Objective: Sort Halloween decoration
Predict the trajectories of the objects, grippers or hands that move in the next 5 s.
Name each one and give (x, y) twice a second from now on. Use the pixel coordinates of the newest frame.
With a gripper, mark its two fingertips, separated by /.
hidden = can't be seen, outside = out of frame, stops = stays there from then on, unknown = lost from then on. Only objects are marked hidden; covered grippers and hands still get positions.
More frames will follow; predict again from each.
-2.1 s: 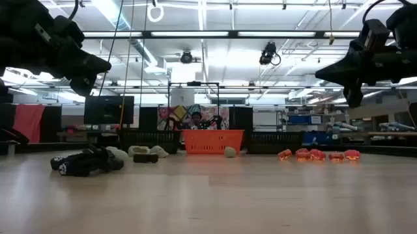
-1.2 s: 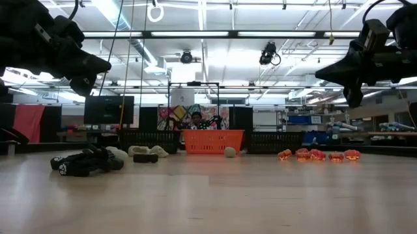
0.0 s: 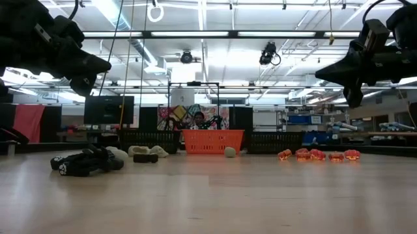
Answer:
robot's left gripper: (109, 67)/(109, 66) (109, 67)/(109, 66) (118, 31)/(118, 29) (117, 27)/(117, 26) (106, 0)/outside (110, 18)/(110, 16) (130, 50)/(130, 47) (127, 61)/(131, 50) (129, 66)/(134, 54) (135, 72)/(141, 62) (136, 72)/(142, 61)
robot's right gripper: (316, 74)/(316, 75) (316, 74)/(316, 75) (316, 74)/(316, 75) (316, 74)/(316, 75) (315, 46)/(315, 48) (311, 59)/(311, 59) (297, 100)/(297, 100) (261, 108)/(261, 109) (304, 130)/(312, 132) (300, 144)/(310, 144) (295, 157)/(303, 156)

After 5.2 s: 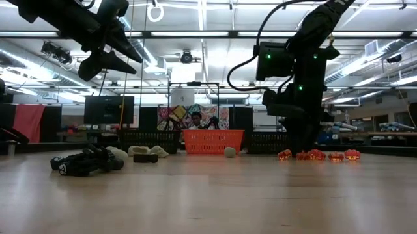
orange mini pumpkin: hidden hidden (280, 136) (259, 109) hidden hidden hidden hidden hidden hidden hidden
orange mini pumpkin: (300, 154) (300, 154) (300, 154) (300, 154) (300, 154) (300, 154) (300, 154) (300, 154) (300, 154) (297, 150) (271, 129)
robot's right gripper: (295, 160)/(302, 158) (293, 153)/(298, 153) (269, 137)/(274, 140) (255, 109)/(260, 112) (261, 128)/(270, 131) (273, 121)/(282, 126) (295, 132)/(306, 133) (294, 150)/(305, 150) (294, 156)/(301, 156) (294, 151)/(298, 152) (264, 126)/(268, 129)

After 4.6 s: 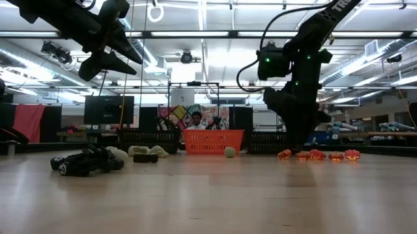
orange mini pumpkin: (296, 149) (265, 124) (260, 116) (270, 121) hidden hidden hidden hidden hidden hidden hidden
robot's right gripper: (291, 147)/(295, 148) (257, 119)/(261, 123) (255, 115)/(259, 118) (268, 123)/(273, 124) (271, 136)/(275, 136) (273, 137)/(279, 138) (290, 128)/(295, 130) (294, 127)/(299, 128) (306, 119)/(305, 118) (311, 129)/(307, 129) (308, 135)/(307, 134)

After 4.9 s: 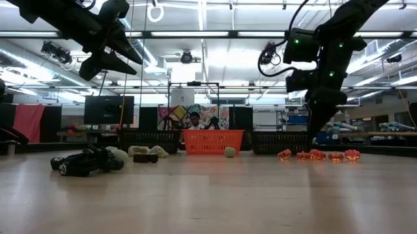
orange mini pumpkin: (320, 155) (320, 155) (320, 155) (320, 155) (320, 155) (316, 151) (294, 134) (278, 121) (276, 118) (280, 122) hidden
robot's right gripper: (309, 137)/(308, 135) (316, 132)/(313, 132) (313, 144)/(312, 143) (314, 152)/(314, 151) (314, 156)/(314, 155) (315, 157)/(315, 156) (298, 143)/(298, 143) (270, 118)/(272, 118) (274, 119)/(278, 119) (279, 125)/(285, 126) (278, 116)/(282, 121)

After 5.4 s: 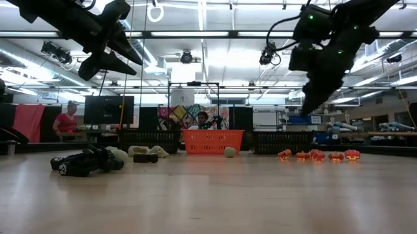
orange mini pumpkin: (352, 155) (352, 155) (353, 155) (350, 154) (328, 139) (295, 115) (284, 118) hidden hidden hidden hidden
robot's right gripper: (307, 113)/(303, 118) (349, 142)/(336, 141) (361, 165)/(349, 162) (354, 161)/(348, 159) (334, 150)/(330, 148) (293, 119)/(291, 116) (282, 120)/(283, 118) (289, 131)/(291, 130) (279, 114)/(280, 115) (282, 117)/(277, 120) (284, 134)/(276, 137)

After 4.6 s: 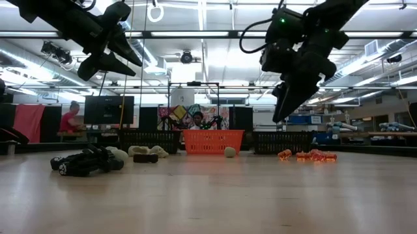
orange mini pumpkin: (285, 155) (285, 155) (285, 155) (282, 147) (267, 126) (258, 112) (270, 120) hidden hidden hidden hidden
robot's right gripper: (280, 118)/(274, 121) (283, 142)/(275, 143) (287, 161)/(281, 160) (288, 157)/(285, 156) (263, 128)/(261, 128) (256, 112)/(255, 110) (268, 123)/(268, 122) (282, 138)/(283, 137) (279, 133)/(280, 131) (269, 117)/(266, 119) (292, 133)/(285, 136)

